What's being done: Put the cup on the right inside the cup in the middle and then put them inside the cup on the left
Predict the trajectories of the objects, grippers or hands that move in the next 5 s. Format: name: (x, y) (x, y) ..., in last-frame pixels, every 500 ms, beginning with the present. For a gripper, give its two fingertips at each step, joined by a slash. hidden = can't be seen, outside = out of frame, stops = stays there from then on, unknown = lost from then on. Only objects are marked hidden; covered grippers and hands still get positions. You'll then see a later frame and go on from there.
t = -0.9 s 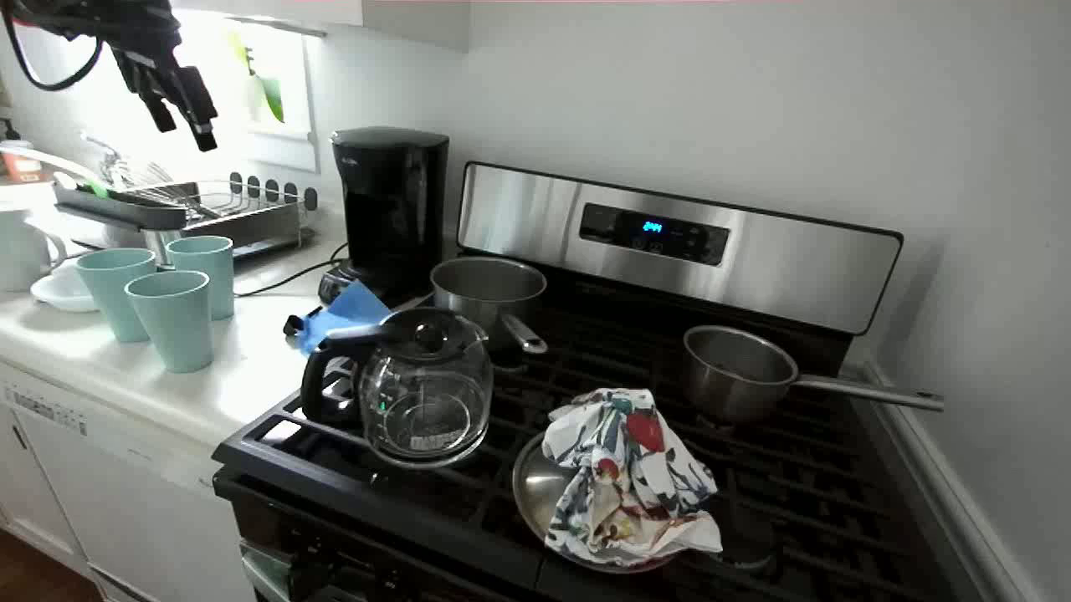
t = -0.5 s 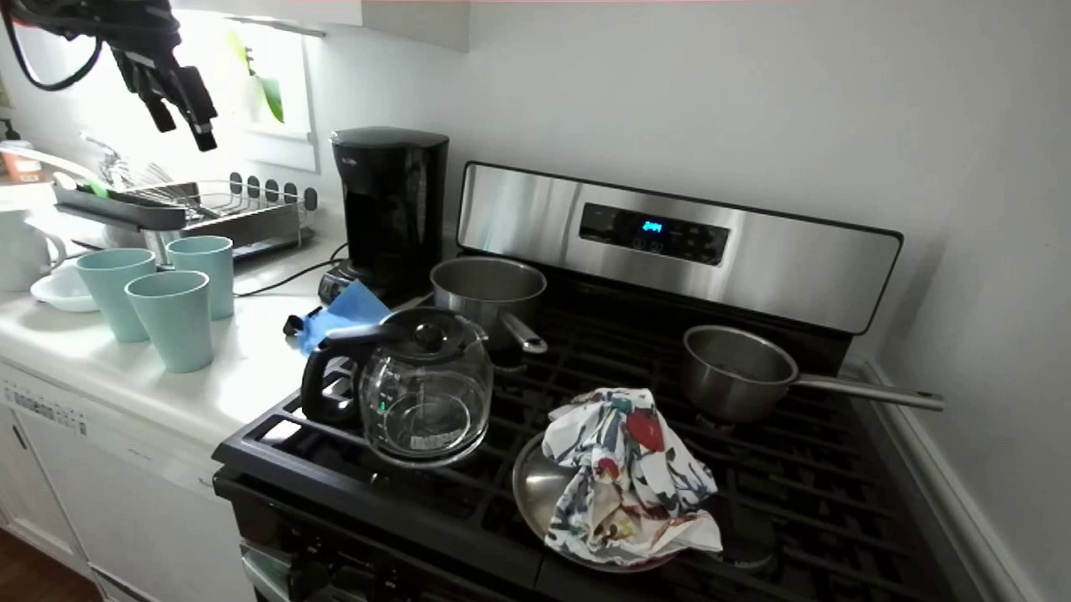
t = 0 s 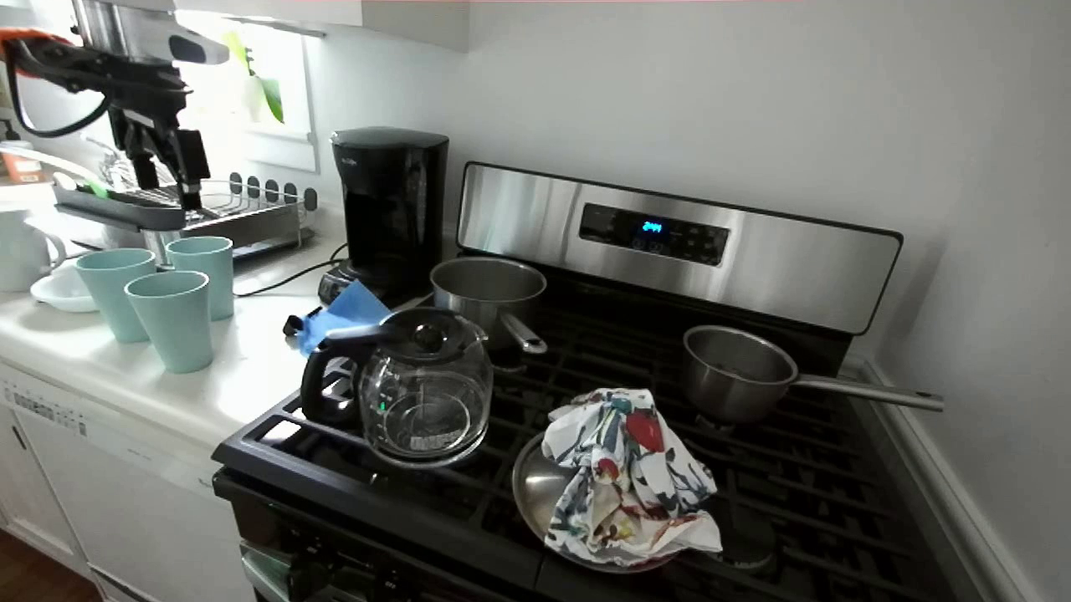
light teal cup: (174, 319) (174, 319) (174, 319) (174, 319) (178, 320) (182, 274) (129, 193) (104, 196) (103, 224) (118, 281) (118, 284)
gripper: (192, 211)/(153, 192) (180, 279)/(134, 258) (199, 315)/(154, 296) (197, 327)/(171, 315) (201, 310)/(198, 309) (208, 258)/(206, 258) (147, 161)/(145, 160) (123, 168)/(121, 167) (130, 195)/(127, 194) (142, 209)/(125, 205) (163, 207)/(113, 194)

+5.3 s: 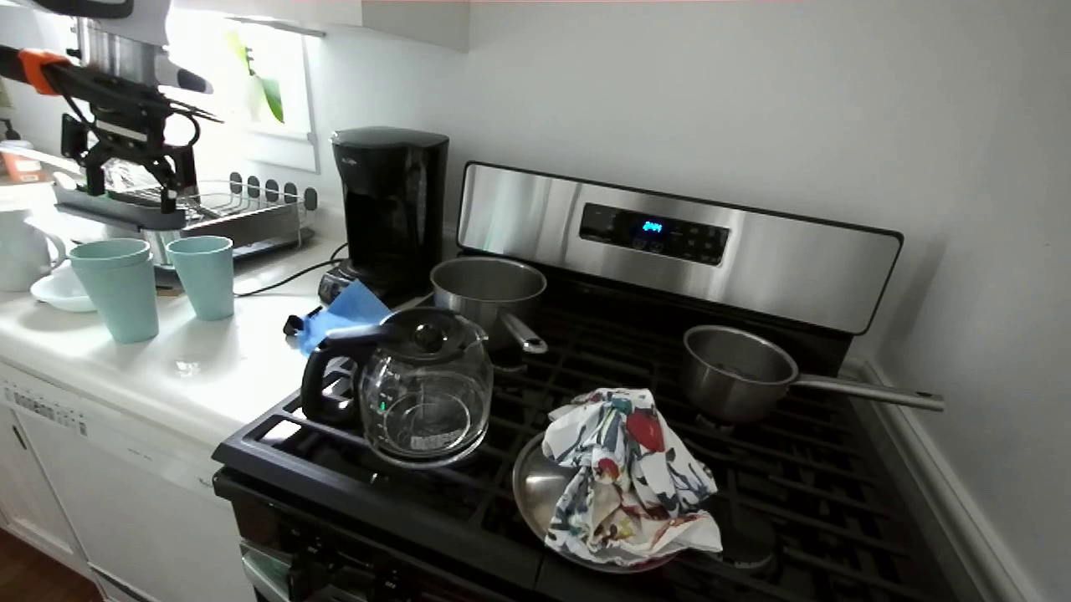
light teal cup: (117, 284) (117, 284) (117, 284) (123, 284) (123, 269) (105, 230) (113, 209) (144, 202) (174, 196) (192, 228) (199, 258)
light teal cup: (120, 294) (120, 294) (120, 294) (126, 295) (125, 281) (108, 243) (117, 222) (147, 215) (178, 208) (194, 240) (201, 268)
gripper: (168, 215)/(102, 199) (166, 255)/(101, 240) (175, 279)/(122, 266) (167, 279)/(147, 274) (160, 274)/(156, 273) (140, 238)/(135, 237) (137, 151)/(132, 150) (180, 143)/(175, 142) (207, 176)/(203, 175) (215, 182)/(196, 178) (226, 161)/(178, 151)

